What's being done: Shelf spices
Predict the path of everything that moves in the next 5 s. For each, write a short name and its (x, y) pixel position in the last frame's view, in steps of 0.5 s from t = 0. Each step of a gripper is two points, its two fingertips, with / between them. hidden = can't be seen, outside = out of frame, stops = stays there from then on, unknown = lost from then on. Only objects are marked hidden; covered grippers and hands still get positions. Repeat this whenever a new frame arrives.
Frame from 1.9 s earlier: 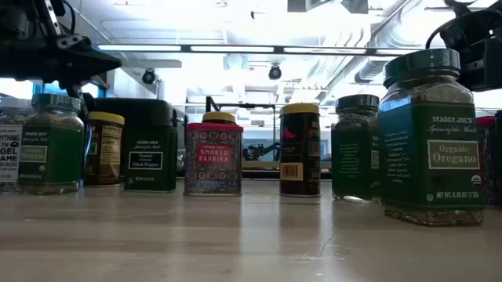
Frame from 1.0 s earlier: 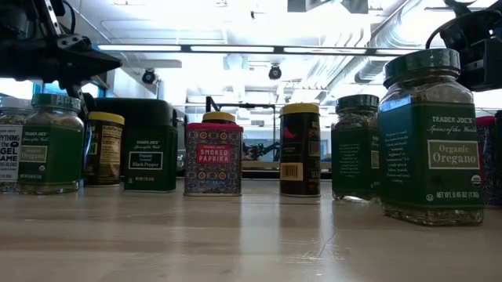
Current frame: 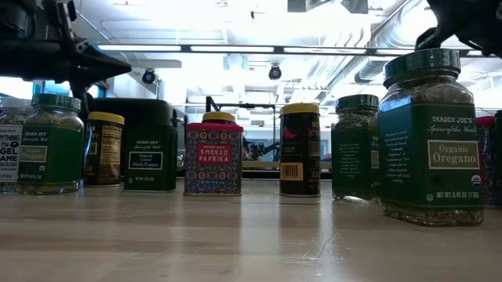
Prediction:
robot's left gripper: (132, 71)/(132, 71) (134, 72)/(134, 72) (134, 53)/(133, 53) (134, 53)/(134, 53) (133, 50)/(133, 50) stops
robot's right gripper: outside outside (389, 30)/(374, 46) (408, 70)/(374, 95) (419, 117)/(382, 127) (408, 120)/(387, 125) (346, 90)/(340, 92) (344, 124)/(341, 126) (350, 127)/(346, 128) (349, 127)/(345, 128) (353, 116)/(348, 115)

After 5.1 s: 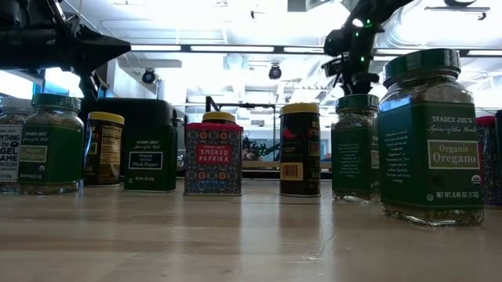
robot's left gripper: (132, 48)/(132, 48) (132, 48)/(132, 48) (132, 48)/(132, 48) (132, 48)/(132, 48) (132, 48)/(132, 48) (132, 48)/(132, 48) (130, 45)/(130, 45) (140, 15)/(140, 15) (144, 31)/(141, 25) (47, 81)/(33, 64) (44, 98)/(21, 90)
robot's right gripper: (352, 112)/(347, 110) (353, 125)/(348, 123) (352, 119)/(351, 118) (356, 124)/(356, 124) (353, 125)/(353, 125) (348, 113)/(348, 113) (309, 63)/(309, 63) (301, 44)/(301, 44) (290, 51)/(290, 51) (267, 78)/(267, 78) (264, 75)/(264, 75)

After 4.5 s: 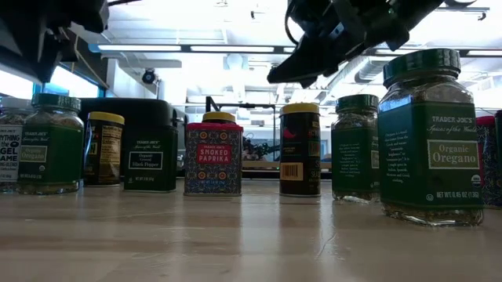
bagel seasoning jar with white lid: (9, 145) (9, 145) (9, 145) (12, 145) (17, 145) (24, 127) (30, 104) (52, 79) (94, 52) (93, 116) (92, 179)
robot's left gripper: (47, 81)/(33, 64) (44, 98)/(21, 90) (46, 105)/(17, 97) (54, 109)/(22, 102) (58, 102)/(25, 95) (50, 118)/(18, 112) (47, 114)/(25, 110) (89, 26)/(78, 11) (116, 32)/(95, 12) (138, 113)/(112, 106) (144, 46)/(121, 23)
robot's right gripper: (267, 78)/(267, 78) (264, 75)/(264, 75) (265, 73)/(265, 73) (265, 71)/(265, 71) (265, 70)/(265, 70) (266, 69)/(266, 69) (270, 50)/(270, 50) (290, 5)/(290, 5) outside outside outside

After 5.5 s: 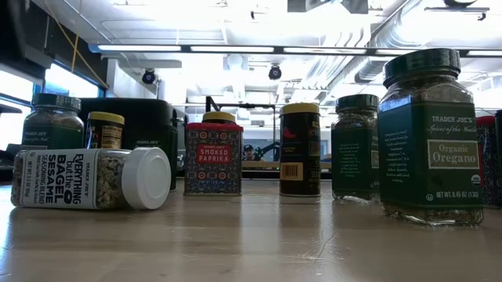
bagel seasoning jar with white lid: (92, 179) (92, 179) (92, 179) (92, 179) (92, 178) (91, 178) (216, 86) (291, 31) hidden hidden hidden
robot's left gripper: (22, 60)/outside (5, 104)/outside (4, 105)/outside (8, 107)/outside (24, 108)/outside (14, 99)/outside (87, 17)/outside (153, 51)/(146, 59) (179, 60)/(178, 68) (254, 51)/(254, 51) (237, 32)/(237, 30)
robot's right gripper: outside (148, 91)/(177, 107) (151, 152)/(186, 154) (148, 184)/(180, 180) (110, 188)/(149, 184) (106, 190)/(138, 189) (201, 1)/(211, 29) (305, 48)/(306, 57) (339, 105)/(337, 108) (364, 122)/(360, 124) (368, 124)/(363, 125)

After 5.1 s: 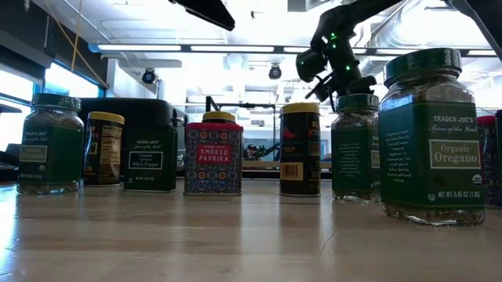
robot's left gripper: (234, 30)/(234, 28) (230, 31)/(229, 29) (228, 27)/(227, 25) (209, 23)/(209, 20) (203, 27)/(203, 26) (203, 27)/(203, 26) (203, 27)/(203, 25) (174, 22)/(175, 18) (172, 52)/(172, 44) (182, 64)/(183, 57) (188, 59)/(189, 52)
robot's right gripper: (368, 124)/(363, 124) (371, 122)/(365, 121) (367, 105)/(364, 104) (355, 114)/(355, 114) (364, 125)/(364, 125) (363, 121)/(363, 121) (362, 108)/(362, 108) (310, 36)/(310, 36) (318, 43)/(318, 43) (427, 56)/(402, 75) outside/(473, 104)

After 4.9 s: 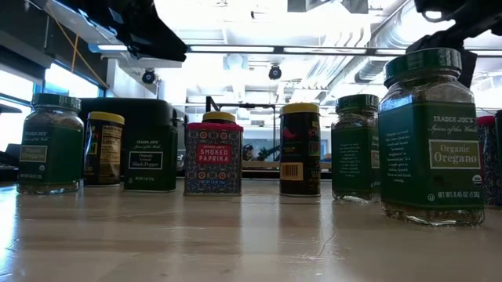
paprika tin with red lid: (482, 161) (482, 161) hidden hidden (338, 96) (329, 127) (327, 147) stops
robot's left gripper: (187, 59)/(189, 52) (188, 59)/(189, 52) (186, 61)/(187, 54) (186, 62)/(187, 55) (186, 62)/(187, 55) (187, 60)/(187, 53) (187, 60)/(188, 52) (187, 59)/(188, 51) (187, 60)/(187, 52) (170, 69)/(170, 62) (160, 60)/(158, 49)
robot's right gripper: outside/(465, 97) outside/(463, 132) (436, 139)/(410, 139) (407, 154)/(384, 152) (355, 100)/(345, 101) (325, 117)/(321, 116) (328, 138)/(326, 137) (331, 138)/(328, 136) (308, 78)/(304, 81) (227, 29)/(226, 46) (201, 101)/(201, 102)

